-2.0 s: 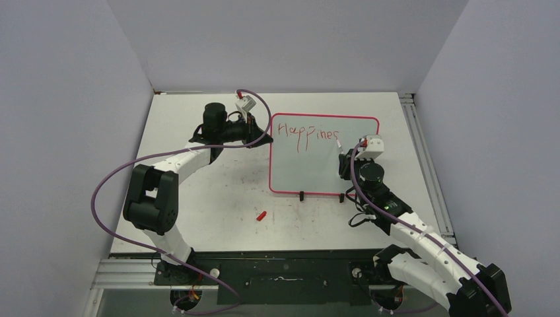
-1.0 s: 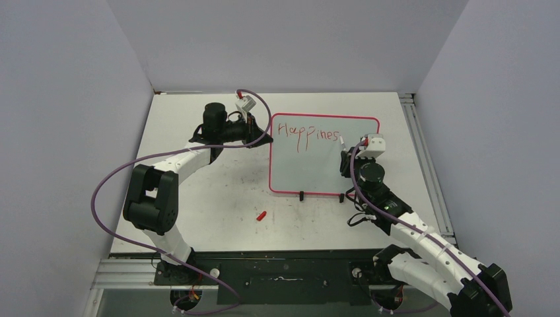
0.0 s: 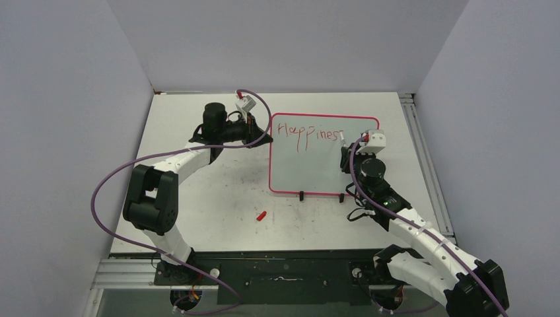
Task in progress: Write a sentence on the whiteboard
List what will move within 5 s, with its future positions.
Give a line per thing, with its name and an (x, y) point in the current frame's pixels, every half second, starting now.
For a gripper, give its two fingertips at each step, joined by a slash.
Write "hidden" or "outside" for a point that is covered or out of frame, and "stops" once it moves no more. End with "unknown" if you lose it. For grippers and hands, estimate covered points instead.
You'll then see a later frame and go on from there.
white marker with red tip: (344, 146) (343, 151) (346, 152) (346, 155) (347, 155) (353, 152) stops
robot's right gripper: (344, 148)/(348, 148) (343, 152)/(347, 152) (346, 153)/(350, 154) (347, 156)/(351, 156) (344, 157)/(348, 157) (353, 154)/(357, 154) (355, 151)/(359, 151) (355, 152)/(359, 153) (354, 157)/(358, 157) (354, 152)/(358, 152) (353, 151)/(357, 152)

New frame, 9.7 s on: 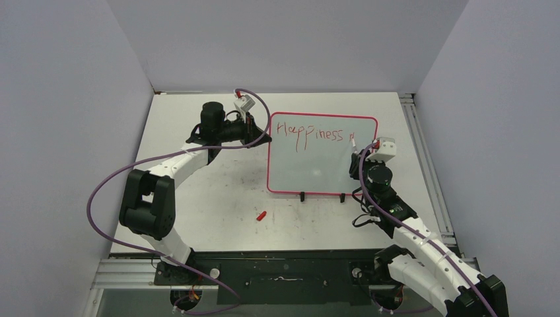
white marker with red tip: (355, 153) (356, 152) (357, 151) (358, 154) (358, 156) (336, 164) (295, 177) stops
robot's right gripper: (355, 154)/(359, 155) (356, 152)/(360, 152) (357, 152)/(361, 152) (358, 155)/(361, 156) (358, 158)/(362, 158) (341, 159)/(345, 159) (294, 181)/(298, 179) stops

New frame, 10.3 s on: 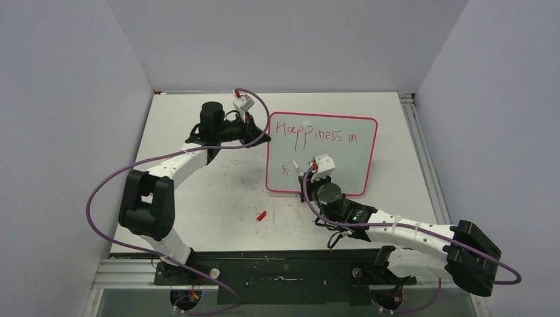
white marker with red tip: (300, 173) (301, 178) (301, 180) (300, 184) (302, 182) (304, 180) (304, 185) (304, 186) (306, 180) (307, 181) (307, 185)
robot's right gripper: (300, 176)/(304, 175) (302, 181)/(305, 180) (301, 184)/(305, 183) (301, 189)/(304, 187) (302, 186)/(306, 184) (304, 184)/(308, 183) (304, 189)/(308, 188) (304, 191)/(308, 190) (306, 183)/(310, 182) (307, 186)/(311, 185) (307, 191)/(311, 190)

